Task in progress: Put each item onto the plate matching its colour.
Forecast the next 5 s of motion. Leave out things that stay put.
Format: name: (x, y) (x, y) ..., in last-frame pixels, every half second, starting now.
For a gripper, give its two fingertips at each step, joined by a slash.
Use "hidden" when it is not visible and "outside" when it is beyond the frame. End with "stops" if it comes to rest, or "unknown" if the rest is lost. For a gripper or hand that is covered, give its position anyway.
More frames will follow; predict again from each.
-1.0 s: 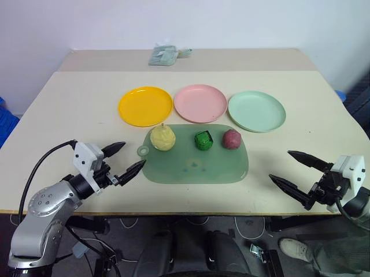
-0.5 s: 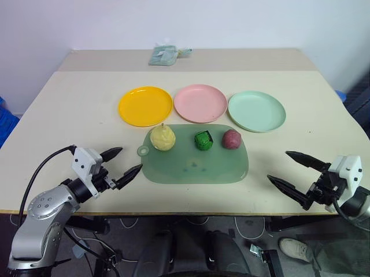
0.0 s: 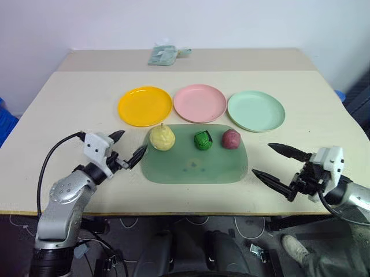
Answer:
yellow pear: (163, 138) (163, 137) (162, 131) (150, 113) (142, 99) (140, 103) (139, 104) stops
green vegetable with black tape: (203, 140) (203, 140) (204, 140) (205, 140) (205, 140) (205, 140) (205, 140) (204, 140) (202, 140) (206, 129) (236, 77)
left gripper: (125, 130)/(148, 144) (141, 128)/(162, 140) (147, 118)/(167, 129) (138, 105)/(156, 110) (132, 97)/(149, 97) (130, 96)/(154, 97) (153, 111)/(172, 125) (149, 117)/(168, 132) (144, 123)/(163, 140) (142, 126)/(160, 144) (142, 124)/(161, 141)
right gripper: (268, 144)/(251, 169) (246, 138)/(232, 165) (246, 136)/(232, 163) (246, 134)/(231, 160) (245, 132)/(230, 158) (244, 129)/(228, 154) (225, 126)/(210, 151) (218, 128)/(206, 148) (212, 131)/(202, 145) (213, 122)/(204, 134) (243, 74)/(232, 83)

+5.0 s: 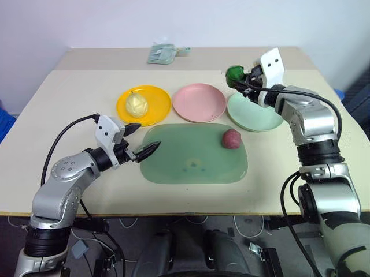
green vegetable with black tape: (236, 77) (261, 112) (267, 120) (270, 120) (272, 121) (272, 121) (272, 121) (272, 121) (273, 121) (272, 120) (266, 118)
dark red round fruit: (232, 139) (229, 138) (230, 138) (232, 138) (233, 138) (233, 138) (233, 138) (233, 138) (234, 139) (228, 125) (209, 88)
left gripper: (142, 124)/(161, 141) (144, 124)/(164, 140) (172, 124)/(188, 142) (203, 119)/(215, 137) (216, 124)/(225, 145) (221, 128)/(230, 149) (228, 135)/(230, 140) (179, 124)/(191, 140) (160, 130)/(175, 151) (151, 135)/(167, 156) (144, 132)/(164, 152)
right gripper: (243, 74)/(232, 83) (253, 86)/(237, 96) (276, 105)/(255, 120) (303, 146)/(282, 165) (305, 150)/(281, 168) (293, 142)/(269, 161) (286, 140)/(262, 160) (251, 133)/(231, 152) (241, 130)/(223, 147) (234, 115)/(218, 130) (216, 81)/(201, 92)

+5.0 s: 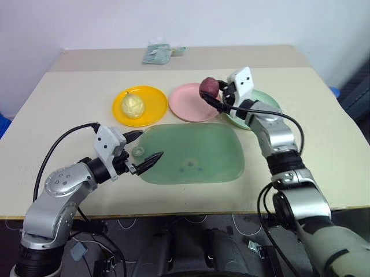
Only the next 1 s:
dark red round fruit: (209, 88) (183, 108) (187, 106)
left gripper: (144, 132)/(164, 152) (126, 135)/(151, 152) (140, 125)/(162, 142)
right gripper: (216, 81)/(201, 92) (207, 88)/(190, 102) (242, 130)/(225, 148)

